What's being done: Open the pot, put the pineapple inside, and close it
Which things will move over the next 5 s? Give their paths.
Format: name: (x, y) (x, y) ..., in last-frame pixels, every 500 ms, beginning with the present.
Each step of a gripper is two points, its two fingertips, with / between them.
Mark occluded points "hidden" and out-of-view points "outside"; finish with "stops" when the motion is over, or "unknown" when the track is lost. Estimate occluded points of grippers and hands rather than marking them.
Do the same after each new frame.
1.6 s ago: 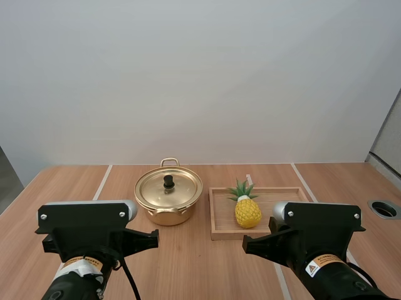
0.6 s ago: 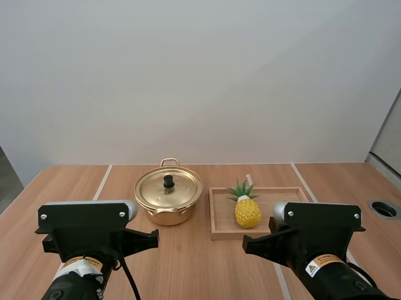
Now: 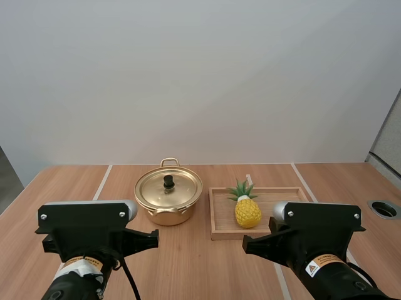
robot's left gripper: (119, 214)/(119, 214) (119, 214)/(119, 214) (119, 214)/(119, 214) (107, 182)/(107, 182) (88, 122)/(88, 122) (57, 67)/(57, 67) (42, 2)/(42, 2) (86, 1)/(86, 1) (126, 50)/(126, 50) (135, 81)/(135, 81) (126, 88)/(153, 93)
robot's right gripper: (275, 224)/(275, 224) (275, 224)/(275, 224) (275, 224)/(275, 224) (284, 189)/(284, 189) (316, 121)/(316, 121) (325, 89)/(325, 89) (313, 43)/(313, 43) (295, 50)/(295, 50) (292, 75)/(292, 75) (284, 107)/(284, 107) (284, 111)/(284, 111)

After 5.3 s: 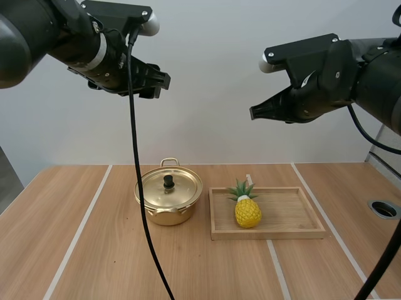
robot's left gripper: (124, 87)/(158, 93) (134, 98)/(166, 102) (148, 124)/(175, 127) (152, 143)/(178, 144) (154, 168)/(178, 171) (162, 178)/(185, 182) (160, 178)/(183, 182) stops
robot's right gripper: (284, 113)/(284, 113) (285, 118)/(285, 118) (285, 118)/(285, 118) (285, 118)/(285, 118) (283, 124)/(283, 124) (282, 126)/(282, 126) stops

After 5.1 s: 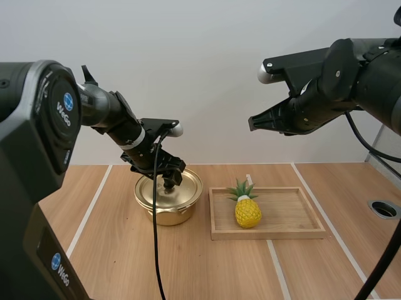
gold pot lid with black knob: (169, 187) (169, 171) (169, 154) (162, 116) (146, 47) (128, 8) (120, 1) stops
robot's left gripper: (158, 178)/(181, 183) (165, 180)/(173, 181) (165, 176)/(174, 178) (163, 112)/(173, 113) (140, 33)/(153, 36) outside outside stops
robot's right gripper: (283, 128)/(283, 128) (283, 128)/(283, 128) (283, 128)/(283, 128) (283, 128)/(283, 128) (283, 127)/(283, 127) (280, 127)/(280, 127) (278, 127)/(278, 127) (265, 126)/(265, 126) (259, 151)/(259, 151) (246, 161)/(270, 155) (240, 172)/(269, 165)

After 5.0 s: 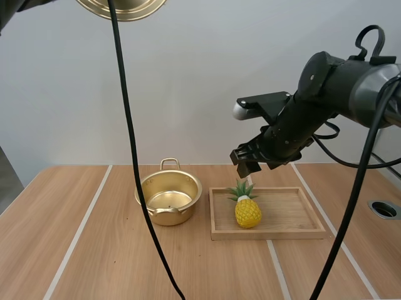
toy pineapple: (246, 206) (246, 206) (246, 206) (246, 206) (246, 206) (247, 206) (247, 206) (246, 187) (247, 151) (249, 116) (231, 122)
robot's right gripper: (240, 172)/(269, 165) (240, 192)/(268, 185) (239, 202)/(266, 196) (237, 211)/(263, 205) (235, 217)/(260, 211) (233, 214)/(258, 208) (234, 213)/(256, 207) (233, 194)/(256, 189) (234, 151)/(260, 146) (230, 127)/(260, 121) (214, 132)/(241, 127)

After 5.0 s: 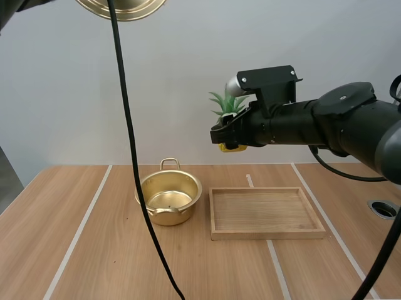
toy pineapple: (231, 122) (203, 141) (180, 166) (177, 177) (174, 187) (170, 190) (170, 191) (171, 194) stops
robot's right gripper: (214, 132)/(241, 127) (189, 154)/(212, 144) (169, 179)/(190, 166) (165, 187)/(184, 175) (164, 201)/(182, 188) (161, 208)/(179, 195) (160, 208)/(177, 195) (160, 207)/(179, 194) (161, 184)/(181, 170) (169, 143)/(192, 129) (218, 96)/(247, 84)

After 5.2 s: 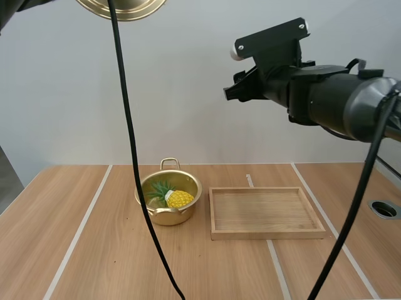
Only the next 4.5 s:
gold pot lid with black knob: (120, 0) (120, 0) (120, 0) (143, 56) (165, 112) (165, 150) (167, 167) (168, 179) (169, 185) (169, 187)
robot's left gripper: outside outside outside (147, 30)/(161, 33) (160, 103)/(171, 104) (161, 136)/(171, 138) (164, 160)/(173, 162) (166, 172)/(174, 174) (167, 179)/(175, 181) (167, 181)/(175, 183)
robot's right gripper: (239, 81)/(271, 70) (278, 38)/(319, 28) (340, 50)/(341, 50) (339, 75)/(339, 75) stops

